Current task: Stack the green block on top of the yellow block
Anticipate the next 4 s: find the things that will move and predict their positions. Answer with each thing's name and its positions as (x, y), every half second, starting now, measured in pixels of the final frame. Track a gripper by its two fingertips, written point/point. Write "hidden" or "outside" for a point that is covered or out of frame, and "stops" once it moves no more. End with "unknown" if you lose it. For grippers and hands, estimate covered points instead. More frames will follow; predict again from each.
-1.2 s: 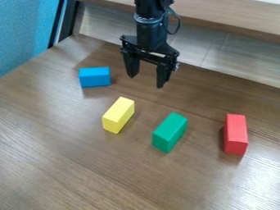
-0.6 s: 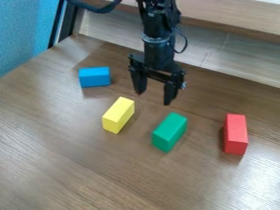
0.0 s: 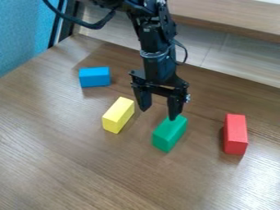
green block: (170, 132) (170, 132) (170, 132) (161, 130) (140, 113) (120, 101) (114, 99) (115, 99) (117, 100)
black robot gripper: (144, 111)/(172, 121) (155, 125)/(183, 137) (157, 134)/(180, 143) (148, 133)/(168, 143) (128, 118)/(149, 126) (108, 107)/(129, 113) (101, 105)/(122, 111) (101, 107)/(125, 112) (101, 106)/(129, 113)

